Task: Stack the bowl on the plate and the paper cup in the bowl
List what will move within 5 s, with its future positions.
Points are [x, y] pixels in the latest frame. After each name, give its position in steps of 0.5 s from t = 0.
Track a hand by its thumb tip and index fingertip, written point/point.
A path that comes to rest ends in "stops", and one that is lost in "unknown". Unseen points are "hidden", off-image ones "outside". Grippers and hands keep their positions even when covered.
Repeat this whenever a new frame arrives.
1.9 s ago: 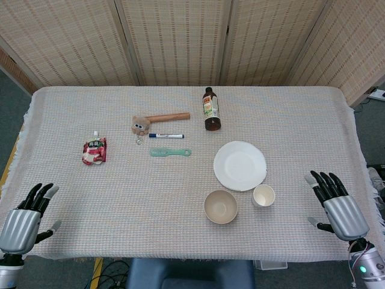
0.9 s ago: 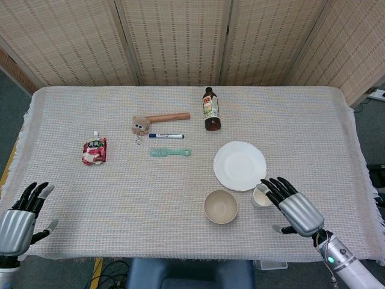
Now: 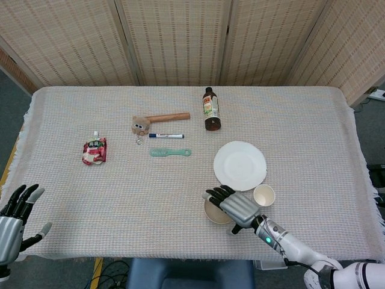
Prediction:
beige bowl: [221, 207] [221, 207] [221, 207] [219, 203] [221, 190] [236, 163] [244, 157] [243, 159] [243, 161] stops
left robot hand: [51, 223]/[43, 188] [46, 224]/[37, 189] [41, 224]/[29, 189] [39, 223]/[26, 189] [39, 223]/[27, 189] [41, 222]/[30, 188] [41, 220]/[30, 185] stops
right robot hand: [230, 233]/[203, 194] [227, 229]/[201, 192] [225, 226]/[199, 191] [222, 222]/[198, 187] [222, 209]/[201, 172] [230, 180]/[219, 141] [238, 173]/[228, 136] [238, 174]/[228, 138] [238, 176]/[228, 140] [239, 178]/[228, 142] [241, 179]/[230, 142]

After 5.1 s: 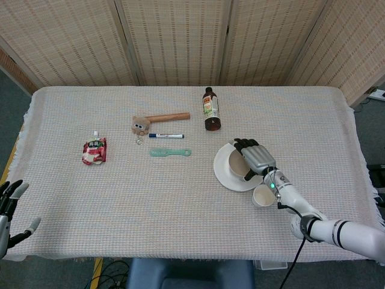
white paper cup: [263, 196] [263, 196] [263, 196] [263, 196] [264, 197] [263, 196] [257, 178] [253, 161] [249, 160] [247, 160] [246, 160]
right robot hand: [242, 179]/[230, 141] [247, 185]/[231, 143] [274, 208]/[247, 169] [276, 210]/[251, 173] [274, 211]/[255, 184] [270, 207]/[255, 181] [266, 190]/[253, 162] [259, 173]/[249, 147] [254, 170]/[246, 146] [253, 170]/[245, 143] [257, 171]/[245, 136]

